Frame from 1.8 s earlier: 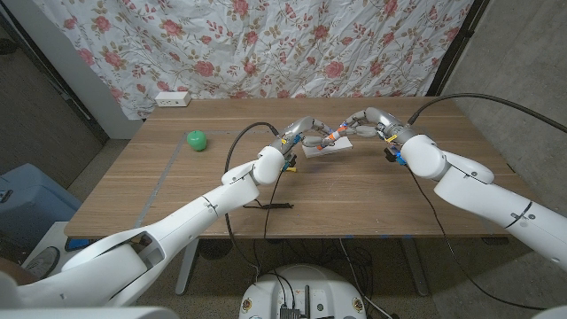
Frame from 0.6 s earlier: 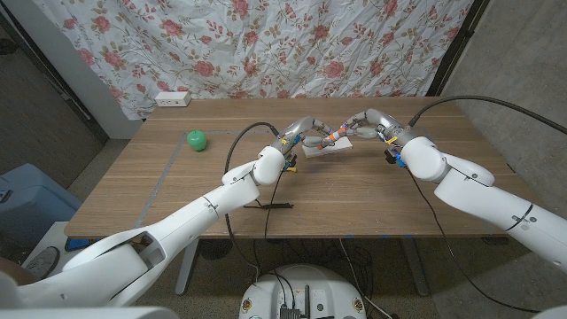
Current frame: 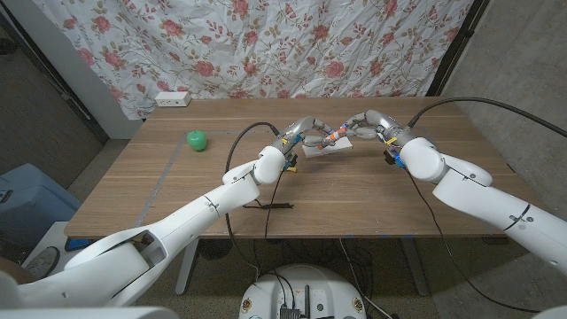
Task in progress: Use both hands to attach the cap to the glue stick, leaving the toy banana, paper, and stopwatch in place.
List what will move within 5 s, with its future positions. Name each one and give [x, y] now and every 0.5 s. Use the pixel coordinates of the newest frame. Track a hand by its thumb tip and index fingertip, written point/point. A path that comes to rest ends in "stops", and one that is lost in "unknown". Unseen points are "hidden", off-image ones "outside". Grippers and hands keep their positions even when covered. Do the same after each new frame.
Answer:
right robot hand: [340, 134]/[338, 130] [339, 134]/[338, 130] [339, 135]/[337, 130] [338, 135]/[335, 130] [336, 135]/[334, 130] [335, 136]/[334, 130] [336, 135]/[335, 130] [336, 133]/[337, 126] [336, 130]/[339, 121] [335, 126]/[341, 116] [336, 123]/[344, 112]

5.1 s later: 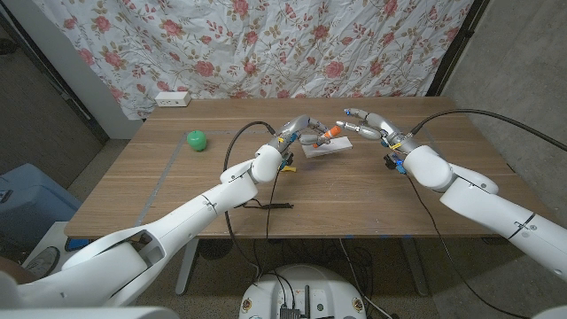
right robot hand: [337, 122]/[345, 111] [339, 120]/[346, 110] [339, 122]/[346, 110] [337, 124]/[345, 114] [335, 128]/[344, 116] [333, 130]/[340, 120] [329, 132]/[336, 122] [327, 133]/[333, 123] stops

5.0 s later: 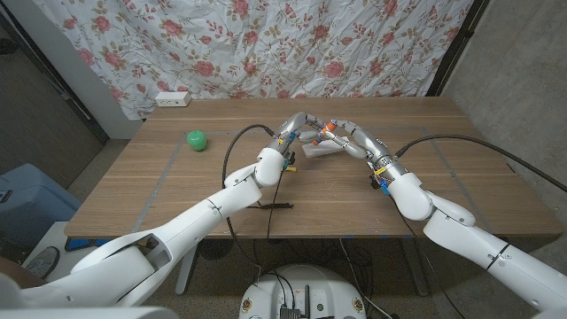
glue stick with orange base: [322, 135] [321, 135] [321, 135] [321, 135] [321, 135] [320, 135] [319, 135] [317, 136] [314, 136] [307, 136] [300, 137]
orange glue stick cap: [330, 126] [330, 126] [330, 126] [330, 125] [330, 125] [329, 125] [328, 126] [327, 127] [323, 128] [317, 129] [309, 131]
left robot hand: [322, 135]/[323, 128] [321, 134]/[323, 127] [321, 134]/[323, 127] [321, 134]/[323, 127] [321, 134]/[323, 127] [320, 134]/[323, 127] [319, 135]/[321, 128] [318, 136]/[320, 128] [315, 137]/[315, 129] [307, 136]/[309, 129] [299, 137]/[301, 130]
right robot hand: [325, 132]/[330, 121] [325, 131]/[330, 121] [325, 130]/[330, 121] [324, 129]/[330, 121] [325, 128]/[330, 122] [327, 127]/[331, 121] [331, 124]/[333, 119] [335, 121]/[336, 116] [341, 116]/[341, 113] [346, 113]/[346, 112] [351, 111]/[352, 111]

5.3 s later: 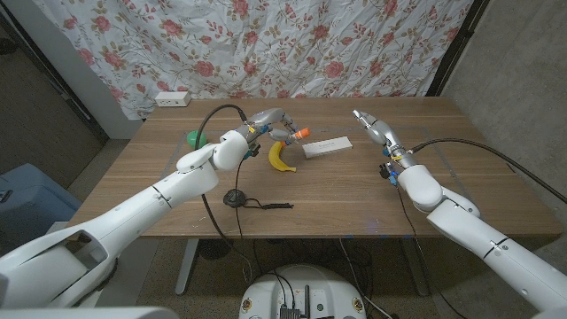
glue stick with orange base: [293, 137] [281, 142] [272, 144] [262, 146] [254, 149] [247, 153] [243, 157] [243, 161] [242, 163] [240, 166] [240, 170]
orange glue stick cap: [303, 133] [291, 138] [283, 142] [274, 145] [265, 150] [259, 155] [255, 160] [254, 165] [253, 166] stops
left robot hand: [292, 138]/[295, 131] [281, 143]/[283, 135] [272, 145]/[275, 138] [263, 148]/[267, 140] [256, 152]/[260, 144] [250, 156]/[255, 149] [247, 160]/[251, 153] [245, 165]/[249, 156] [245, 167]/[249, 157] [244, 170]/[250, 157] [245, 169]/[251, 152]
right robot hand: [353, 111]/[354, 113] [356, 113]/[355, 115] [359, 111]/[357, 116] [363, 110]/[358, 116] [367, 109]/[361, 116] [373, 109]/[365, 116] [378, 109]/[367, 117] stops

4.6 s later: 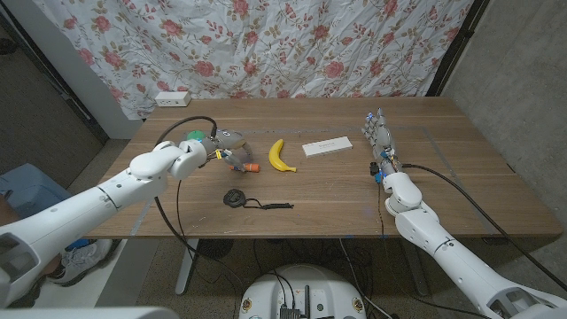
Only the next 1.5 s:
left robot hand: [244, 171]/[250, 157] [246, 169]/[251, 150] [251, 165]/[252, 144] [255, 154]/[253, 135]

